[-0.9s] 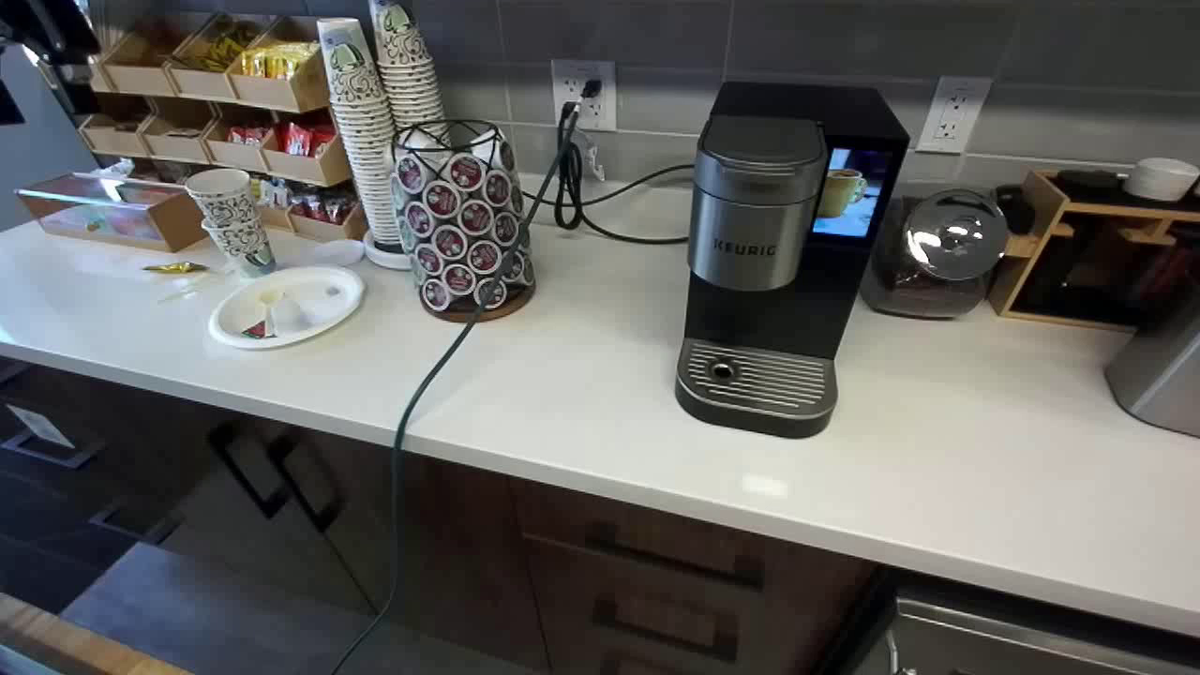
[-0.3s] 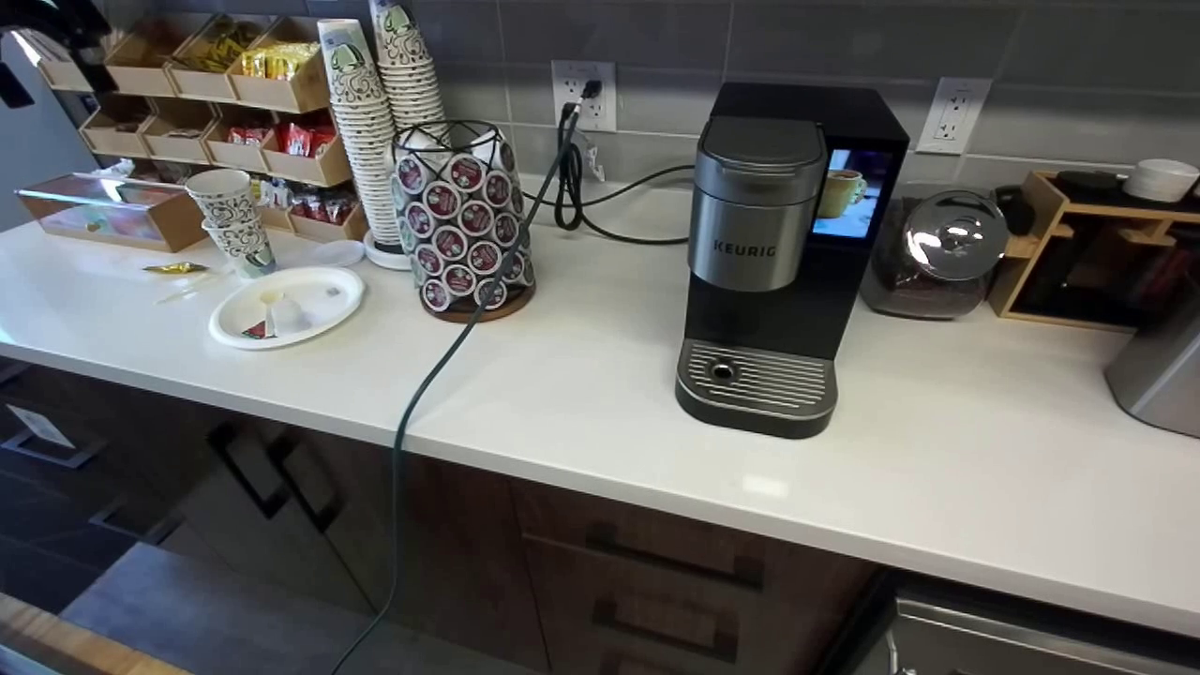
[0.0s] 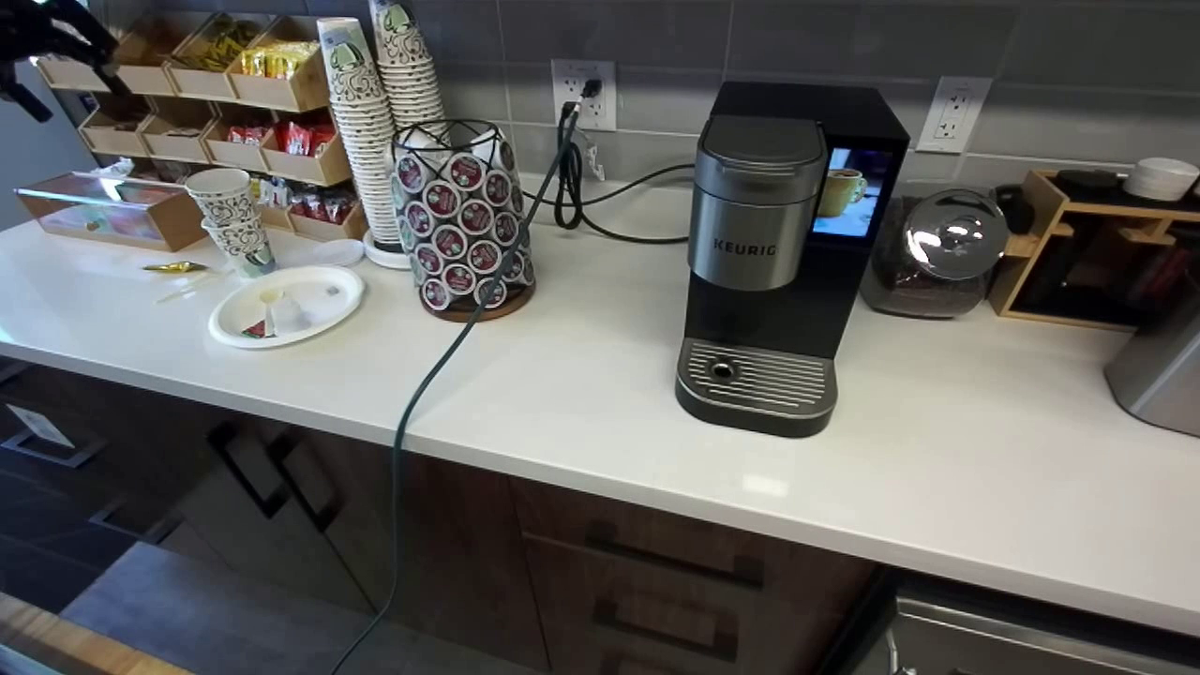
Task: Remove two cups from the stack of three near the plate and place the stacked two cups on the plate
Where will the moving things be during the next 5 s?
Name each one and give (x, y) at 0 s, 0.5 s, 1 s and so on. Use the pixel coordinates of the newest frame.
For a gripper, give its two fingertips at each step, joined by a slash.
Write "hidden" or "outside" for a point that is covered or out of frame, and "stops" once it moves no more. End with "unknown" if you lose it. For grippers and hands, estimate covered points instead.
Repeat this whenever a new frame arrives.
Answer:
two stacked patterned paper cups: (231, 212) (231, 212) (231, 212) (230, 209) (224, 200) (195, 174) (175, 165) (225, 214) (260, 232) (288, 240) (296, 251)
gripper: (126, 97)/(51, 117) (192, 145)/(138, 175) (204, 169)/(152, 197) (205, 196)/(179, 210) (198, 199)/(196, 200) (168, 168)/(165, 169) (128, 151)/(125, 152) (205, 215)/(202, 216) (229, 217)/(227, 218) (264, 235)/(262, 235) (278, 249)/(276, 250)

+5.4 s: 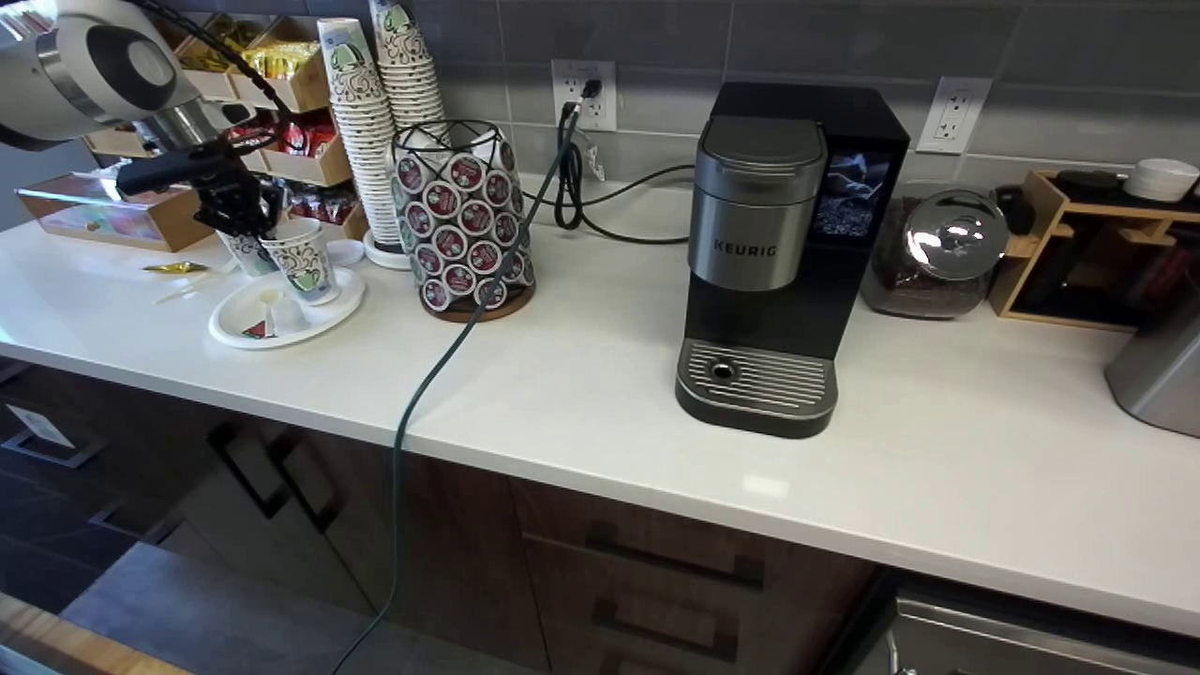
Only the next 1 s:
gripper: (277, 252)/(275, 253) (283, 246)/(254, 254) (249, 193)/(189, 201)

